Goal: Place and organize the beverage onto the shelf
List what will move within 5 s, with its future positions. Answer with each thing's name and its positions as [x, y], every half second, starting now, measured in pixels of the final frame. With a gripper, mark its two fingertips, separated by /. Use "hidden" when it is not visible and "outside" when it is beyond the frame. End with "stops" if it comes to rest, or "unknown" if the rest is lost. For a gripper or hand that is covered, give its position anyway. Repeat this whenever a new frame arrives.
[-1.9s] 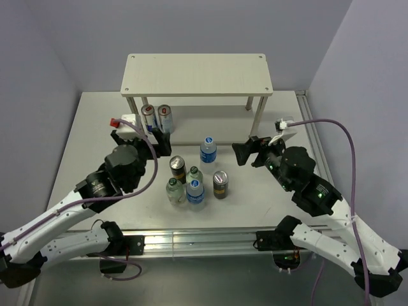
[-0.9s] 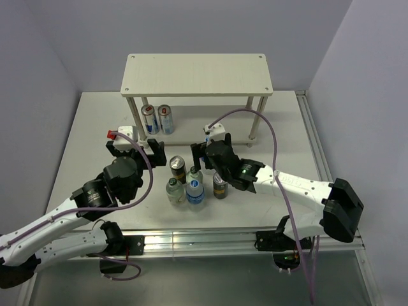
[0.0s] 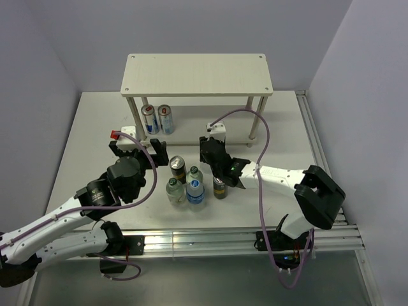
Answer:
blue-label water bottle: hidden [214, 143] hidden [215, 116] [212, 114] stops
robot's right gripper: [203, 147]/[214, 146] [209, 144]/[222, 142] [212, 109]/[225, 110] [211, 110]/[224, 112] [203, 105]/[221, 107] [202, 104]/[221, 107] [201, 112]/[224, 114] [197, 173]/[219, 162] [185, 212]/[206, 199] [182, 197]/[204, 188] [185, 191]/[196, 187]

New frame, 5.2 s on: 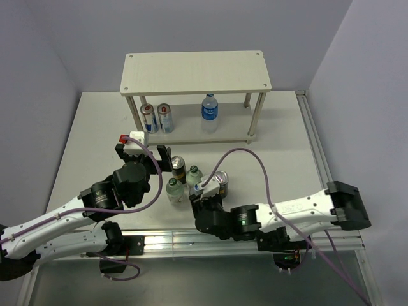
blue-label water bottle: [201, 198] [230, 151] [237, 129] [234, 121] [232, 116] [231, 114] stops
robot's left gripper: [143, 147]/[169, 148] [144, 147]/[170, 148] [148, 147]/[173, 149] [151, 147]/[177, 150] stops
robot's right gripper: [191, 197]/[203, 191] [224, 146]/[239, 143] [224, 127]/[238, 127] [227, 115]/[240, 116] [223, 110]/[236, 110] [225, 108]/[238, 109] [222, 103]/[241, 105] [233, 111]/[253, 115] [227, 138]/[249, 139] [212, 198]/[235, 193] [215, 189]/[237, 187]

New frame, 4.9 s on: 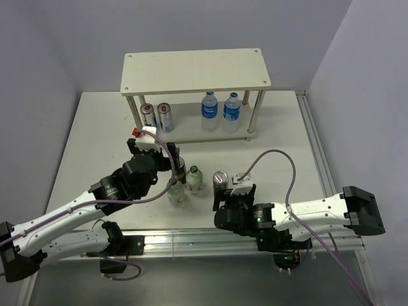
black and yellow can: [221, 185] [221, 185] [221, 182] [228, 125] [242, 44] [245, 56] stops
robot's left gripper: [153, 145]/[178, 148] [153, 146]/[178, 149] [153, 147]/[178, 149] [151, 146]/[176, 148] [150, 146]/[174, 148] [150, 147]/[175, 149] [150, 147]/[174, 149] [149, 147]/[174, 149] [148, 147]/[173, 149] [146, 148]/[171, 150] [135, 150]/[161, 150]
robot's right gripper: [215, 193]/[238, 190] [208, 186]/[229, 184] [213, 178]/[228, 177] [222, 107]/[241, 109] [236, 36]/[255, 39] [238, 56]/[254, 58] [230, 59]/[252, 62] [228, 65]/[253, 68] [227, 81]/[252, 83] [187, 131]/[211, 125] [167, 162]/[188, 155]

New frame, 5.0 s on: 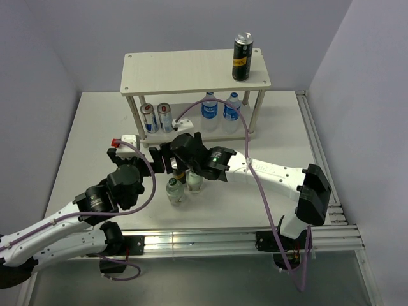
black and yellow can: [178, 170] [178, 170] [177, 168] [177, 168] [177, 168] [177, 167] [171, 142] [204, 92] [218, 80] [224, 68] [222, 65]
robot's right gripper: [166, 162]/[188, 155] [163, 165]/[184, 158] [160, 167]/[181, 160] [162, 164]/[177, 159] [164, 165]/[183, 158] [168, 164]/[181, 159] [164, 146]/[179, 141] [195, 77]/[213, 76] [211, 68]/[230, 67] [219, 54]/[237, 55] [217, 48]/[235, 50]

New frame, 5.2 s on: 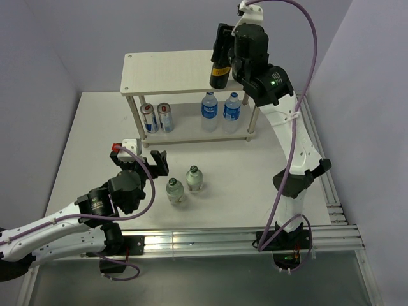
robot's left gripper: [139, 152]/[165, 151] [140, 152]/[165, 151] [140, 152]/[165, 152] [139, 152]/[165, 152] [140, 151]/[165, 151] [140, 151]/[165, 151] [140, 151]/[165, 151] [140, 152]/[166, 152] [139, 152]/[165, 152] [155, 173]/[180, 177] [163, 198]/[186, 201]
robot's right gripper: [214, 46]/[232, 47] [210, 43]/[228, 45] [206, 45]/[224, 45] [209, 43]/[228, 45] [211, 41]/[230, 42] [212, 42]/[231, 44] [206, 66]/[231, 65] [208, 75]/[234, 75] [205, 106]/[232, 104] [209, 175]/[232, 165] [205, 195]/[226, 186]

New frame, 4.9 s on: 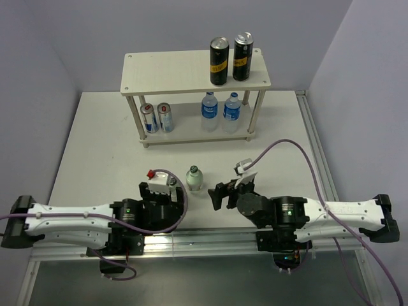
green-capped glass bottle: [194, 179] [194, 179] [194, 179] [194, 179] [197, 177] [198, 163] [192, 132] [171, 74] [167, 63] [168, 61] [168, 59]
robot's left gripper: [160, 193]/[184, 196] [166, 194]/[188, 194] [156, 184]/[174, 181] [156, 182]/[174, 179] [158, 178]/[174, 174] [156, 177]/[173, 174] [154, 169]/[171, 167] [150, 176]/[167, 173] [149, 178]/[166, 176] stops
robot's right gripper: [208, 190]/[229, 181] [200, 197]/[220, 189] [190, 192]/[210, 185] [185, 185]/[205, 179] [187, 176]/[202, 174] [194, 175]/[210, 172] [176, 133]/[196, 128] [156, 74]/[177, 70] [160, 74]/[179, 69] [159, 69]/[179, 66] [162, 79]/[187, 74]

